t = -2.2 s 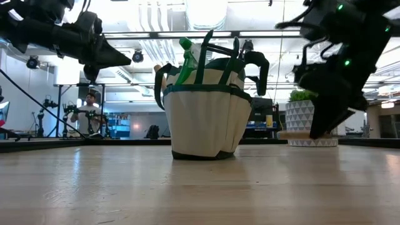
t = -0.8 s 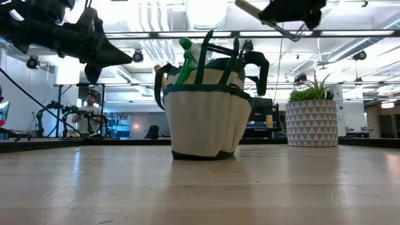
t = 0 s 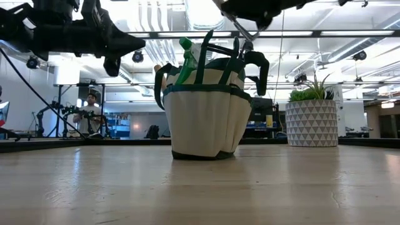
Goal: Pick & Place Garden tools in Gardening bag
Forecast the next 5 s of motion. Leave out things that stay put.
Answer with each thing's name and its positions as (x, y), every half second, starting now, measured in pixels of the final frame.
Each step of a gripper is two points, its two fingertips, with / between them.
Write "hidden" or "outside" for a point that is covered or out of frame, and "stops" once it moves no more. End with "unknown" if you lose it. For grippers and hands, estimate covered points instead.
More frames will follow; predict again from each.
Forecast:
wooden-handled garden tool: (231, 15) (220, 23) (209, 32) (200, 39) (203, 40) (205, 42) (206, 43) (202, 54) (199, 61) (199, 65) (199, 67)
robot's right gripper: (222, 9)/(222, 11) (203, 12)/(204, 14) (196, 23)/(197, 25) (190, 35)/(191, 37) (200, 40)/(199, 41) (206, 46)/(204, 47) (208, 40)/(206, 41) (197, 59)/(195, 60) (200, 64)/(198, 65) (200, 67)/(198, 68) (200, 70)/(198, 71)

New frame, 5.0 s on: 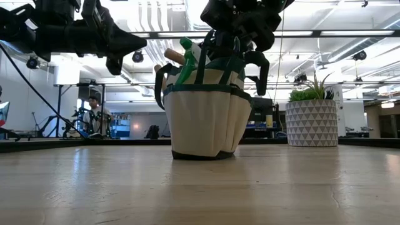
robot's left gripper: (147, 44)/(147, 43) (147, 43)/(147, 42) (147, 43)/(147, 42) (147, 43)/(147, 42) (147, 43)/(147, 42) (147, 43)/(147, 42) (147, 41)/(147, 40) (146, 52)/(147, 51) stops
robot's right gripper: (200, 70)/(198, 71) (200, 74)/(198, 75) (202, 77)/(200, 77) (204, 78)/(198, 80) (203, 60)/(197, 63) (219, 13)/(213, 19) outside (355, 5)/(363, 12) outside outside outside

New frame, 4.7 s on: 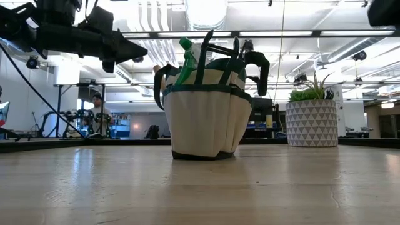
robot's right gripper: outside outside outside outside outside outside outside outside outside outside (329, 56)/(332, 58)

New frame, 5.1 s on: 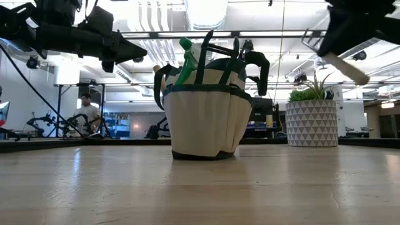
wooden-handled three-prong hand rake: (334, 59) (303, 29) (316, 42) (311, 11) hidden hidden hidden (266, 4) (267, 19) (256, 41) (251, 57)
robot's right gripper: (321, 57)/(324, 58) (297, 24)/(300, 25) (310, 38)/(311, 39) outside outside outside outside outside (265, 10)/(265, 13) (252, 37)/(252, 40) (247, 53)/(247, 55)

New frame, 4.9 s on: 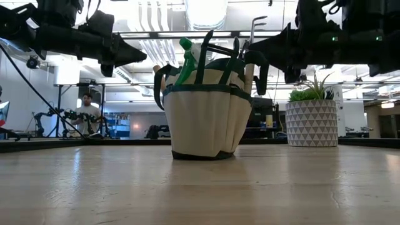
wooden-handled three-prong hand rake: (251, 55) (248, 64) (248, 64) (249, 71) (252, 72) (256, 79) (259, 83) (262, 86) (264, 89) (267, 91) (268, 92)
robot's right gripper: (247, 51)/(248, 53) (243, 62)/(244, 64) (244, 59)/(245, 61) (245, 68)/(245, 69) (247, 70)/(247, 72) (244, 81)/(245, 82) (243, 80)/(244, 82) (244, 82)/(245, 84) (250, 84)/(250, 87) (259, 87)/(259, 90) (265, 78)/(265, 84)

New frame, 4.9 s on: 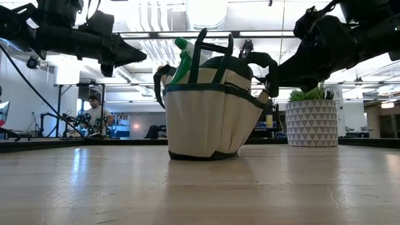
robot's right gripper: (264, 79)/(264, 84) (266, 81)/(266, 88) (268, 78)/(266, 87) (276, 72)/(273, 81) (289, 67)/(284, 78) (299, 41)/(290, 58) (318, 30)/(310, 41) (313, 55)/(313, 55) (320, 63)/(320, 63) (318, 66)/(318, 66) (318, 66)/(318, 66)

